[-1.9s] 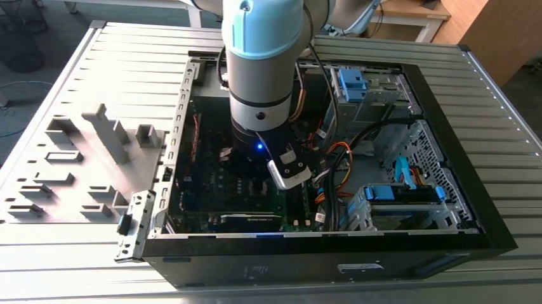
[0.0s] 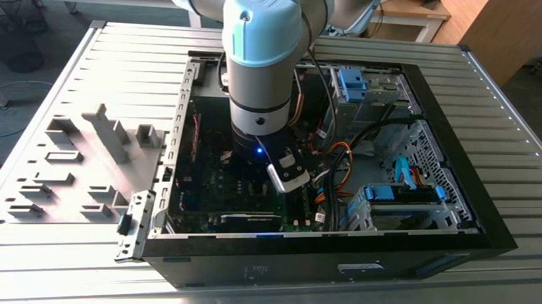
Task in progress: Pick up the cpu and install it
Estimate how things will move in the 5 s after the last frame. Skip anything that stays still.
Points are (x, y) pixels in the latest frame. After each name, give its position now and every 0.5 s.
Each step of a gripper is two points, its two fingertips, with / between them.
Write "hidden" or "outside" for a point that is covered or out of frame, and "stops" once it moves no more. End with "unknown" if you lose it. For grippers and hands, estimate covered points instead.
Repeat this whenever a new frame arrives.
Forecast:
gripper: (262, 190)/(262, 190) (262, 191)/(262, 191) (263, 190)/(262, 190) (263, 188)/(262, 188) (263, 188)/(262, 188) (263, 188)/(262, 188) (263, 188)/(262, 188) (264, 188)/(261, 188) (269, 188)/(256, 189) (271, 187)/(254, 188) (272, 184)/(254, 184)

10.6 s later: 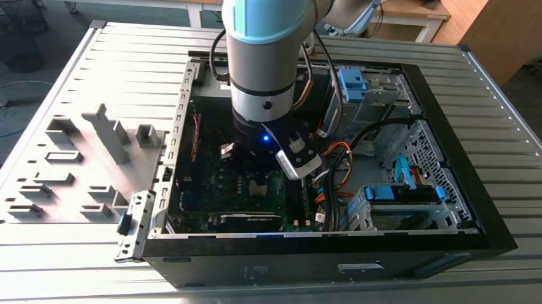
gripper: (264, 182)/(264, 182) (264, 182)/(264, 182) (264, 182)/(264, 182) (268, 182)/(267, 182) (274, 182)/(273, 182) (279, 181)/(278, 181) stops

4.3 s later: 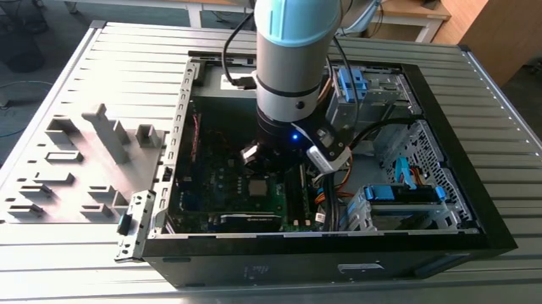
gripper: (282, 180)/(282, 180) (282, 180)/(282, 180) (283, 180)/(283, 180) (284, 179)/(284, 179) (284, 176)/(284, 176) (284, 173)/(284, 173) (284, 168)/(283, 169) (283, 164)/(283, 165) (283, 161)/(283, 161) stops

